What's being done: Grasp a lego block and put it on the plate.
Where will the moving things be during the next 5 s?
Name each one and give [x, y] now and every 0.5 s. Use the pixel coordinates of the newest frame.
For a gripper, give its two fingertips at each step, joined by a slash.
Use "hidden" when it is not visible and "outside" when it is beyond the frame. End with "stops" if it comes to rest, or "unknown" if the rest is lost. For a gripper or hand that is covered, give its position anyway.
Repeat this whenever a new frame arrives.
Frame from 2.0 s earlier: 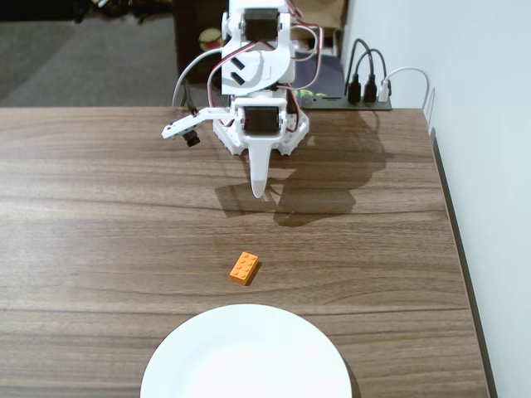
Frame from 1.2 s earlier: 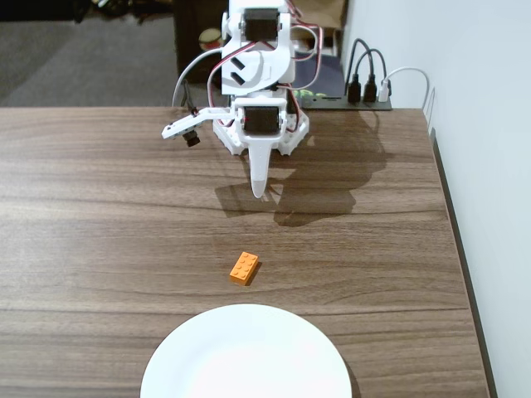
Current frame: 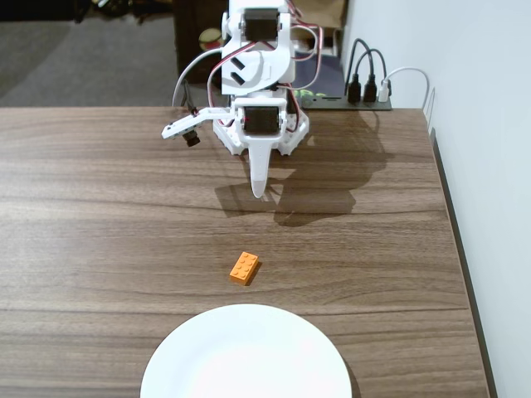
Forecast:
gripper: [258, 197]/[258, 197] [258, 197]/[258, 197] [256, 198]/[256, 198] [247, 206]/[247, 206] [224, 218]/[224, 218] [206, 238]/[206, 238] [230, 248]/[230, 248] [223, 253]/[224, 253] [223, 256]/[247, 267] [232, 259]/[262, 270] [232, 270]/[262, 281]

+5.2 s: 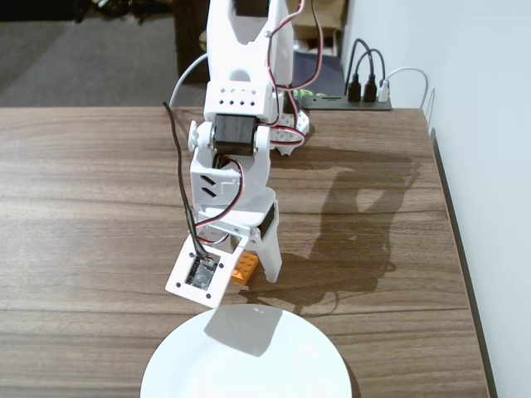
orange lego block: [244, 269] [244, 269] [243, 267] [244, 268] [238, 299] [234, 327] [236, 343] [240, 363] stops
gripper: [232, 271]/[262, 282] [235, 272]/[254, 278] [236, 270]/[245, 273] [243, 265]/[251, 270] [233, 295]/[239, 299] [233, 332]/[236, 338] [236, 349]/[238, 356] [235, 351]/[240, 367] [227, 321]/[233, 334] [234, 251]/[234, 251] [249, 210]/[249, 210]

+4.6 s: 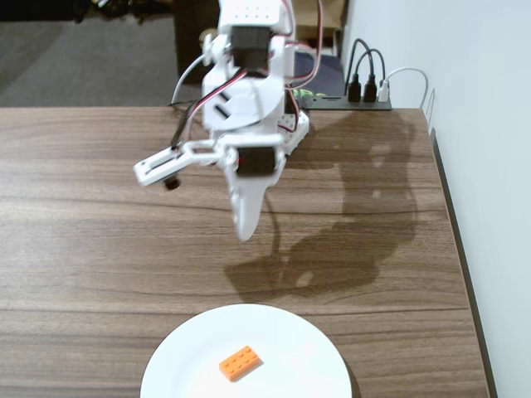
gripper: [243, 240]/[243, 240] [246, 207]/[246, 207] [246, 196]/[246, 196] [244, 194]/[244, 194] [244, 193]/[243, 193] [249, 193]/[249, 193] stops

